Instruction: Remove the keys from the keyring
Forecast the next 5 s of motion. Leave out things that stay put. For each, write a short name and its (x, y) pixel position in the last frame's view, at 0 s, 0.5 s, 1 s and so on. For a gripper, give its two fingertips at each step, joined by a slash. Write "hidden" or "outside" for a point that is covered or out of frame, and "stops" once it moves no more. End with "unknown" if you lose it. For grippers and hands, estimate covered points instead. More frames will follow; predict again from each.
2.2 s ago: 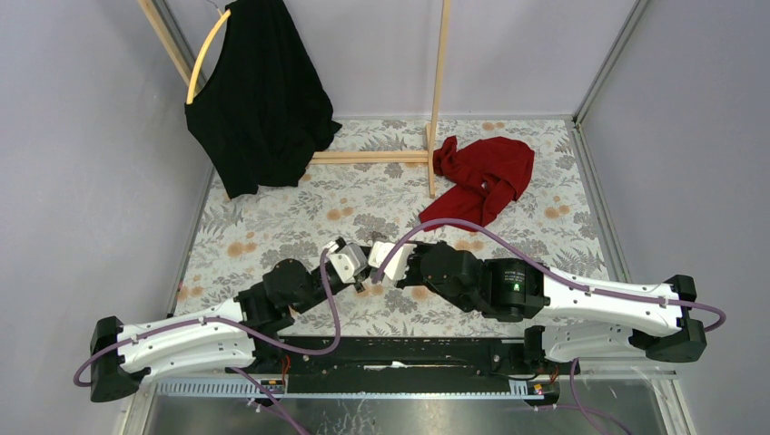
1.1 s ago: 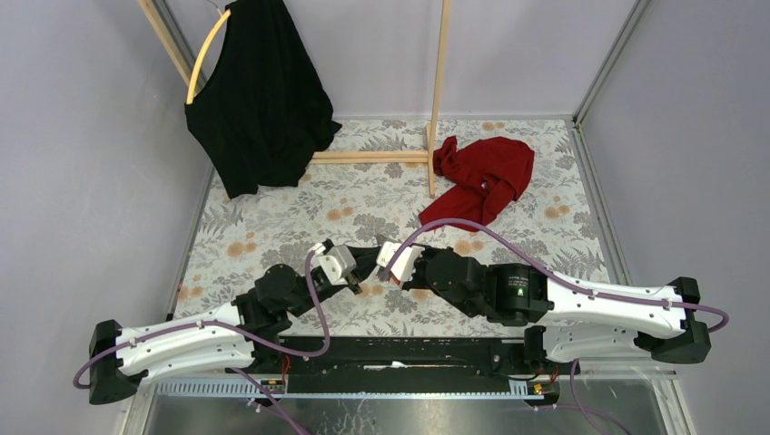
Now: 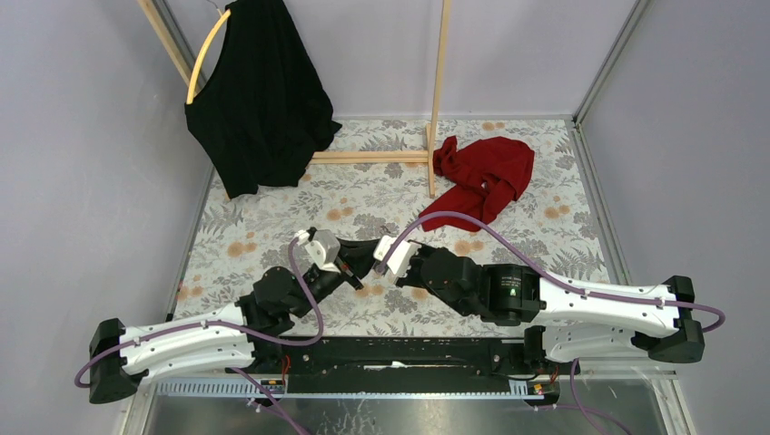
large metal keyring with red grip: (381, 261) (379, 263) (374, 264) (372, 261) (373, 261) (373, 261) (379, 256) (396, 244) (395, 258) stops
robot's left gripper: (386, 239)/(386, 239) (383, 237)/(383, 237) (383, 234)/(383, 234) (384, 232)/(384, 232) (380, 233)/(380, 233) (381, 235)/(381, 235) (381, 236)/(381, 236) (378, 237)/(389, 247) (391, 236)/(400, 251) (394, 241)/(398, 247) (394, 244)/(394, 244)
robot's right gripper: (402, 247)/(402, 247) (402, 246)/(402, 246) (398, 246)/(398, 246) (398, 246)/(398, 246) (397, 249)/(397, 249) (399, 251)/(399, 251) (402, 239)/(402, 239) (405, 225)/(405, 225) (403, 234)/(403, 234) (398, 241)/(398, 241) (403, 240)/(403, 240)

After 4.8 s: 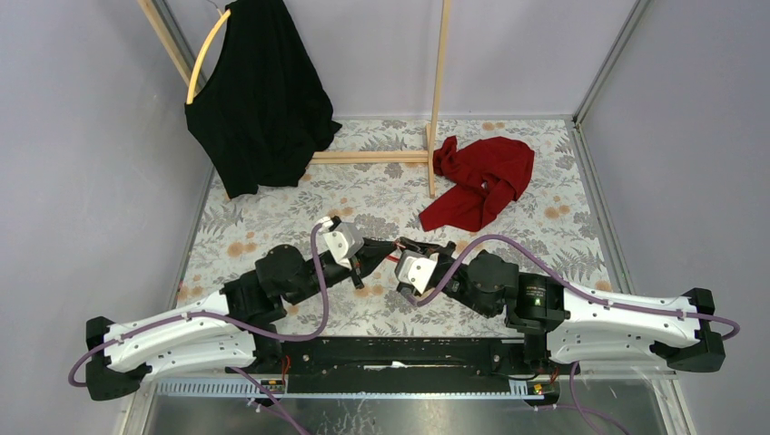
robot's right gripper: (399, 240)/(399, 240) (407, 242)/(407, 242) (408, 241)/(408, 241) (403, 238)/(403, 238) (401, 238)/(401, 238) (400, 240)/(400, 240) (410, 238)/(410, 238) (412, 244)/(412, 244) (413, 231)/(413, 231) stops

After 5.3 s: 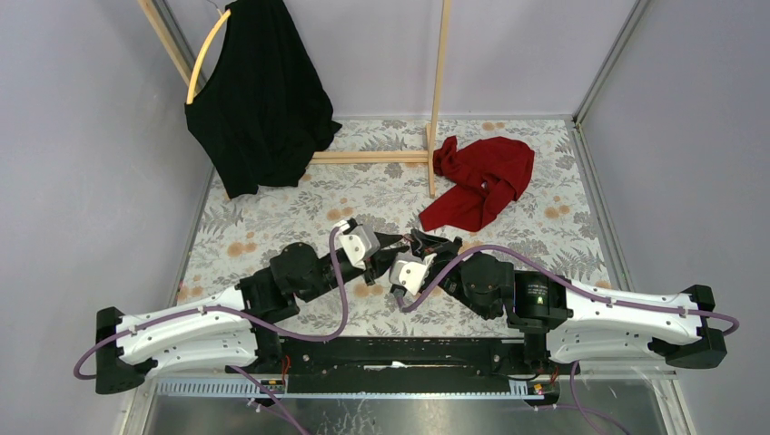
large metal keyring with red grip: (403, 254) (403, 255) (384, 271) (392, 269) (402, 262) (406, 260) (405, 260) (408, 255) (407, 254) (406, 253) (396, 248)
robot's left gripper: (404, 237)/(409, 245) (405, 241)/(405, 241) (382, 255)/(382, 255) (391, 252)/(395, 257) (401, 243)/(407, 255) (407, 246)/(412, 261) (413, 244)/(417, 252) (413, 238)/(416, 245) (412, 241)/(412, 241) (411, 242)/(411, 242) (400, 234)/(400, 234)
robot's right gripper: (410, 232)/(410, 232) (413, 234)/(413, 234) (404, 254)/(404, 254) (410, 243)/(410, 243) (418, 236)/(418, 236) (420, 236)/(420, 236) (420, 237)/(420, 237) (420, 238)/(420, 238) (422, 237)/(422, 237) (429, 243)/(429, 243) (436, 241)/(436, 241)

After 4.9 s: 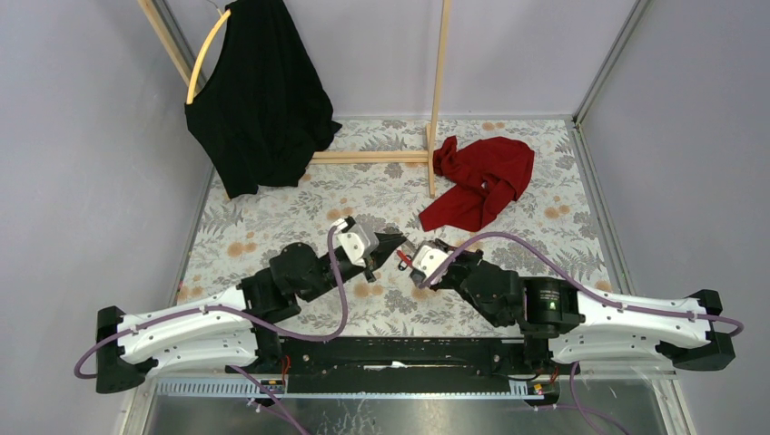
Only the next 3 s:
large metal keyring with red grip: (403, 251) (377, 238) (346, 248) stops
key with red tag: hidden hidden (413, 252) (431, 243) stops
robot's left gripper: (405, 236)/(405, 236) (368, 225)/(368, 225) (340, 236)/(340, 236) (315, 228)/(345, 224) (314, 215)/(347, 217) stops
robot's right gripper: (435, 240)/(435, 240) (431, 239)/(431, 239) (404, 248)/(420, 243) (435, 216)/(471, 211) (482, 208)/(519, 208) (482, 214)/(521, 213) (480, 216)/(519, 214)

